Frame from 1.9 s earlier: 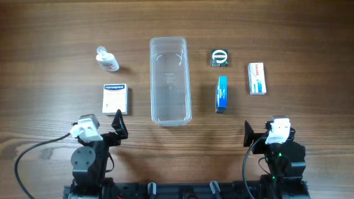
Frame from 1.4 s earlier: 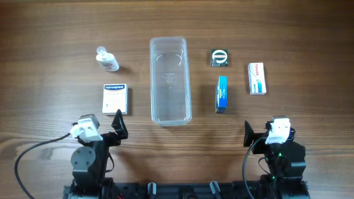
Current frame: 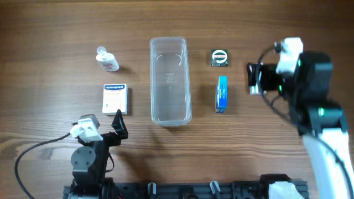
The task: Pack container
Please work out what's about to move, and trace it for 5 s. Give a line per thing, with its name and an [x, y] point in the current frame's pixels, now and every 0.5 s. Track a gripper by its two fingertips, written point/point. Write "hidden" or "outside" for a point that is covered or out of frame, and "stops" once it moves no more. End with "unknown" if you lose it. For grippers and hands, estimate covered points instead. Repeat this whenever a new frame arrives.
blue and yellow box: [221, 95] [221, 95] [221, 95] [221, 95] [221, 95] [221, 94] [220, 90] [214, 71] [193, 55] [173, 48] [176, 55]
right gripper: [251, 84]/[268, 87] [227, 70]/[240, 72] [219, 73]/[233, 76] [213, 79]/[229, 83] [213, 88]/[229, 91] [215, 92]/[229, 95] [217, 88]/[227, 90] [211, 71]/[220, 72] [192, 58]/[201, 59] [171, 53]/[181, 54] [171, 56]/[181, 57]

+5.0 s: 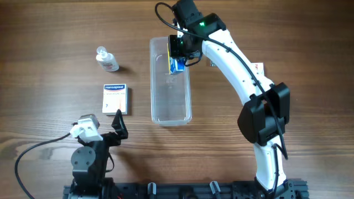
blue and yellow box: [176, 55] [176, 61] [175, 57] [173, 56] [170, 54] [162, 57] [159, 60] [158, 62] [157, 62] stops
right gripper: [171, 56]/[181, 57] [169, 61]/[180, 62] [168, 60]/[179, 61] [165, 60]/[176, 61] [163, 59]/[174, 60] [154, 63]/[165, 64] [152, 64]/[164, 65] [151, 64]/[165, 65] [151, 63]/[166, 64] [157, 59]/[171, 60] [185, 54]/[199, 56]

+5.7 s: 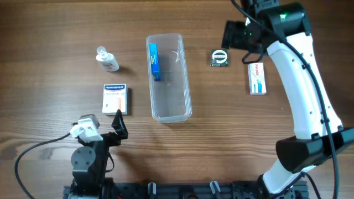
white Panadol box: [257, 78] [257, 78] [257, 78] [257, 78] [257, 78] [257, 78] [256, 78] [254, 78] [246, 72] [228, 54] [196, 52]
right gripper: [224, 48]/[238, 50] [236, 71]/[250, 73] [252, 82]/[267, 83] [251, 84]/[267, 84] [249, 87]/[267, 86] [249, 85]/[267, 85] [249, 84]/[266, 84] [248, 82]/[263, 84] [242, 76]/[256, 78] [223, 59]/[237, 61] [191, 59]/[205, 60]

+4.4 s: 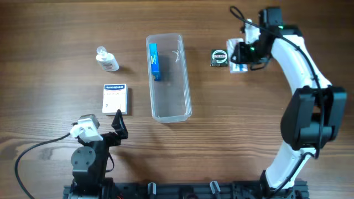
white Panadol box: [237, 56] [201, 51] [177, 54] [169, 56] [169, 58] [168, 58] [167, 58] [167, 60] [167, 63] stops
right gripper: [232, 61]/[246, 63] [196, 58]/[210, 60] [172, 62]/[186, 64] [164, 65]/[178, 66] [164, 66]/[177, 67] [163, 67]/[176, 68] [162, 68]/[176, 68] [161, 67]/[176, 67] [161, 66]/[176, 66] [175, 58]/[191, 60] [212, 41]/[226, 44]

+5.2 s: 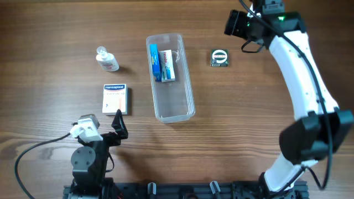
small dark green box: [219, 58] [219, 58] [219, 58] [219, 58] [218, 58] [216, 58] [214, 59] [203, 50] [189, 40] [169, 47] [169, 54]
right gripper: [226, 34]/[240, 38] [217, 49]/[231, 52] [214, 57]/[228, 58] [211, 61]/[227, 61] [208, 62]/[224, 62] [207, 63]/[222, 63] [206, 64]/[221, 64] [196, 56]/[210, 56] [182, 47]/[195, 46] [163, 55]/[176, 53] [162, 61]/[176, 58]

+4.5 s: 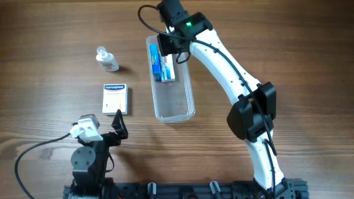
small dark green box: [169, 47] [169, 54] [168, 55] [168, 53] [170, 53] stops
right gripper: [163, 55]/[176, 53] [162, 61]/[176, 58] [161, 62]/[175, 60] [159, 61]/[175, 58] [156, 61]/[177, 57] [155, 55]/[175, 53] [162, 44]/[180, 43] [200, 43]/[215, 42] [224, 56]/[239, 58] [238, 58]/[254, 62] [244, 51]/[261, 55]

